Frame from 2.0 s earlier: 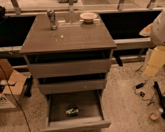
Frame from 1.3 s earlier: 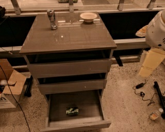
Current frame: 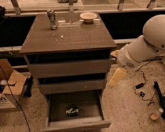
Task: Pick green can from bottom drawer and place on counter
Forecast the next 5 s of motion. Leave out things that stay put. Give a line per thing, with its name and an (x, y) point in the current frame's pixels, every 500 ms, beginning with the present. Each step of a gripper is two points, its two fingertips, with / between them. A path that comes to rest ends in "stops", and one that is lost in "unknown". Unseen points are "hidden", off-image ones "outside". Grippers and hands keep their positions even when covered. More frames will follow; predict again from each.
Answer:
robot gripper with yellow fingers: (110, 86)/(111, 54) (103, 89)/(106, 59) (96, 94)/(101, 65) (89, 100)/(95, 74) (82, 105)/(88, 82) (81, 105)/(87, 83) (77, 105)/(85, 85) (75, 107)/(83, 90) (73, 109)/(82, 94) (72, 110)/(81, 95) (69, 113)/(78, 99)

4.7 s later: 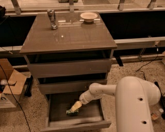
green can: (72, 111) (72, 111) (72, 111) (71, 111) (70, 111) (68, 112) (68, 111) (69, 110) (72, 107) (77, 100) (83, 87)
robot gripper with yellow fingers: (71, 111)/(79, 96) (69, 114)/(77, 100) (67, 117)/(74, 103) (66, 118)/(73, 105) (67, 117)/(72, 108) (69, 116)/(71, 109) (69, 116)/(71, 109) (70, 116)/(73, 108) (74, 114)/(77, 105) (81, 107)/(83, 97) (87, 95)/(89, 83)

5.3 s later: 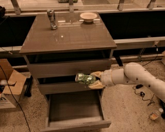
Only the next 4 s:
green can: (86, 79) (86, 78) (85, 71) (83, 61) (80, 47) (77, 39) (75, 31) (77, 32) (78, 32)
robot gripper with yellow fingers: (89, 86)/(91, 75) (89, 85)/(91, 73) (89, 78)/(90, 65) (88, 67)/(88, 53) (86, 54)/(84, 39) (84, 45)/(82, 30) (81, 36)/(80, 22) (82, 37)/(81, 24) (84, 38)/(82, 26)

